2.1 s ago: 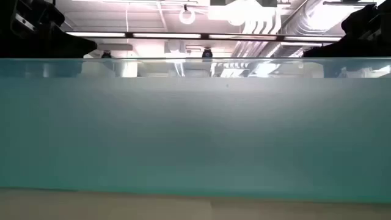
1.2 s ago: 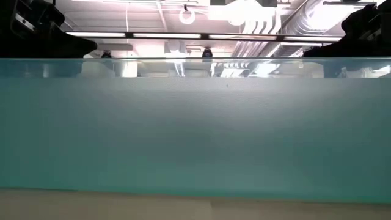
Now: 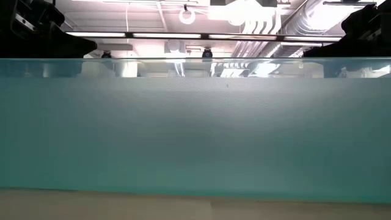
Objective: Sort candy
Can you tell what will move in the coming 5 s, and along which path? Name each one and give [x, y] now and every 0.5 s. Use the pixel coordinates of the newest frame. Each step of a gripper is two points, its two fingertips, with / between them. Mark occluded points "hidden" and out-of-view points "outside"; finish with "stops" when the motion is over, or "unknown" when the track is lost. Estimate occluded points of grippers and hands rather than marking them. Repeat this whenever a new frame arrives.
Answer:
robot's left gripper: [97, 47]/[97, 47] [97, 47]/[97, 46] [97, 47]/[97, 47] [97, 47]/[97, 47] [97, 47]/[97, 47] [97, 47]/[97, 47] [97, 30]/[97, 30] [113, 10]/[113, 7] [83, 63]/[64, 52] [85, 110]/[58, 107] [83, 143]/[56, 147]

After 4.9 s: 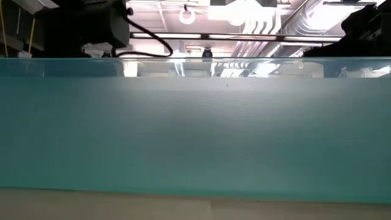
robot's left gripper: [81, 139]/[55, 142] [84, 144]/[75, 145] [138, 56]/[138, 56] [113, 95]/[114, 95] [113, 95]/[117, 96] [156, 42]/[159, 30] outside outside outside [142, 8]/outside [142, 8]/outside
robot's right gripper: [304, 57]/[304, 57] [304, 57]/[304, 57] [304, 57]/[304, 57] [304, 57]/[304, 57] [304, 57]/[304, 57] [304, 57]/[304, 57] [304, 43]/[304, 43] outside [338, 27]/[336, 42] outside outside

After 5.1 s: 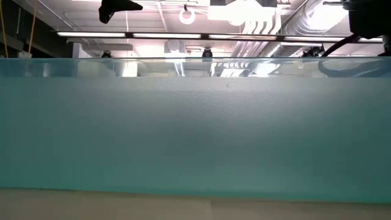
dark wrapped candy: hidden [290, 52] [231, 19] [203, 4] [199, 1] hidden hidden hidden hidden hidden hidden
robot's left gripper: [141, 8]/outside [147, 16]/[150, 4] outside outside outside outside [121, 83]/[121, 83] [113, 97]/[118, 97] [105, 64]/[116, 54] [52, 77]/[72, 74] [20, 123]/[48, 126]
robot's right gripper: outside [303, 62]/[302, 63] [210, 7]/[210, 7] [201, 6]/[201, 6] [197, 1]/[197, 1] [204, 2]/[207, 7] [226, 18]/[231, 21] [227, 20]/[233, 23] stops

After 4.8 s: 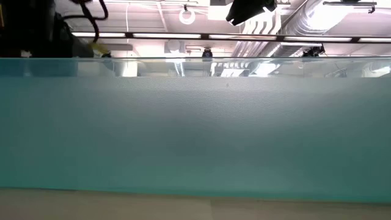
dark wrapped candy: hidden hidden hidden hidden [161, 24] [175, 31] [171, 43] [153, 55] hidden hidden hidden
robot's left gripper: [19, 99]/[44, 102] [3, 140]/[36, 141] [27, 145]/[49, 144] [127, 55]/[127, 55] [170, 23]/[170, 23] [183, 34]/[183, 34] [182, 34]/[182, 34] [130, 76]/[130, 76] [110, 108]/[111, 108] [109, 97]/[119, 96] [148, 28]/[152, 13]
robot's right gripper: [228, 20]/[234, 24] [228, 20]/[234, 24] [228, 21]/[234, 25] outside/[217, 7] outside/[200, 8] [186, 11]/[193, 27] [188, 22]/[196, 37] [202, 13]/[209, 27] [205, 16]/[213, 28] [217, 12]/[224, 25] [321, 20]/[326, 34]

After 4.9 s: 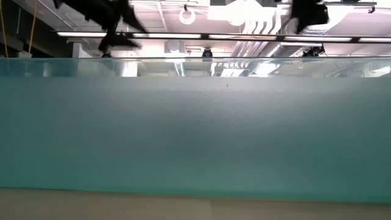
brown and blue candy bar: hidden hidden hidden hidden hidden hidden [283, 34] [223, 7] [200, 10] [196, 10] [191, 9]
robot's left gripper: [143, 44]/[149, 32] [155, 8]/outside [155, 8]/outside [154, 10]/outside [154, 10]/outside [154, 10]/outside outside outside [200, 3]/outside outside outside
robot's right gripper: [296, 19]/[300, 34] outside outside outside outside outside [254, 16]/[254, 16] outside [194, 5]/[194, 5] [195, 5]/[195, 6] [194, 2]/[194, 3]

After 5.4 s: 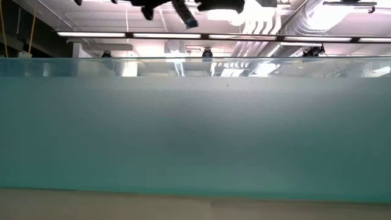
robot's left gripper: outside [130, 72]/[130, 72] [122, 104]/[124, 104] [118, 96]/[129, 93] [147, 41]/[153, 27] [158, 23]/[162, 6] [157, 23]/[162, 7] [158, 22]/[162, 7] [173, 0]/outside outside outside
robot's right gripper: [197, 2]/[200, 9] [221, 29]/[225, 33] [264, 41]/[268, 44] [293, 30]/[297, 35] outside outside outside outside outside outside outside

